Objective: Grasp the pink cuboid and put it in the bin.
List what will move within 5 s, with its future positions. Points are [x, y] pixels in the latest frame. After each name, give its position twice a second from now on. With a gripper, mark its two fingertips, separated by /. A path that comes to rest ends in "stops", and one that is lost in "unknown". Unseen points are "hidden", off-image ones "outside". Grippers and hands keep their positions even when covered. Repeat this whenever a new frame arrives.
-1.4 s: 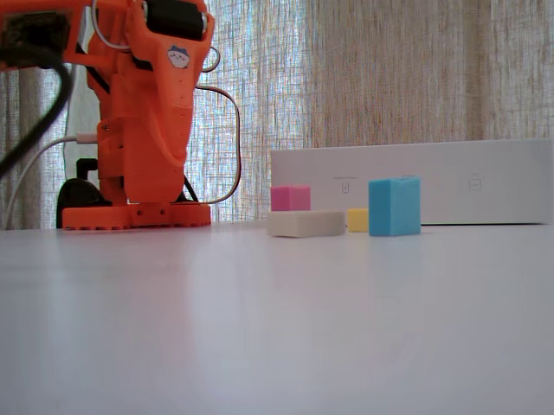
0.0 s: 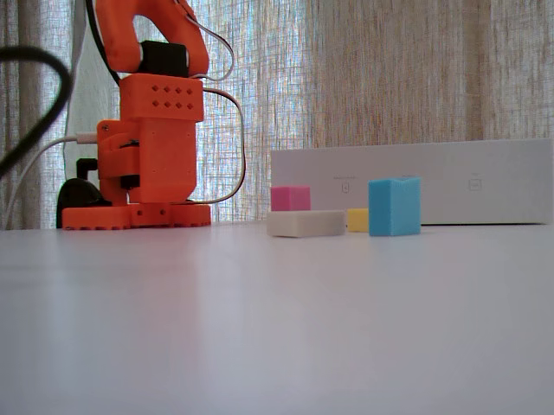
pink cuboid: [290, 208] [290, 208] [290, 208] [290, 208] [290, 208] [278, 208] [252, 176] hidden [389, 122] hidden hidden
orange gripper: outside outside [222, 166]/[313, 154] [230, 182]/[317, 171] [243, 208]/[325, 198] [248, 228]/[300, 218] [241, 196]/[269, 193] outside [381, 144]/[401, 137] [374, 153]/[472, 138] outside

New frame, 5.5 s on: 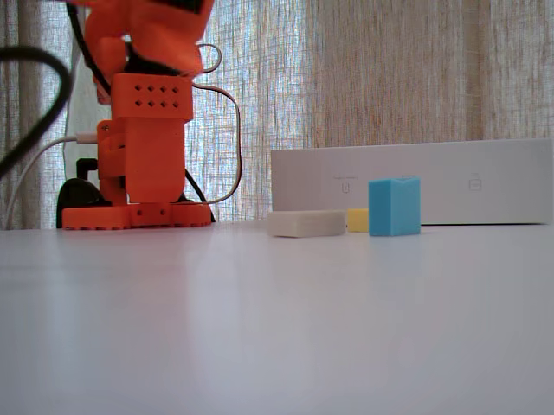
orange gripper: [194, 77]/[199, 70] [191, 117]/[195, 111] [188, 156]/[191, 151] [187, 164]/[190, 159] stops

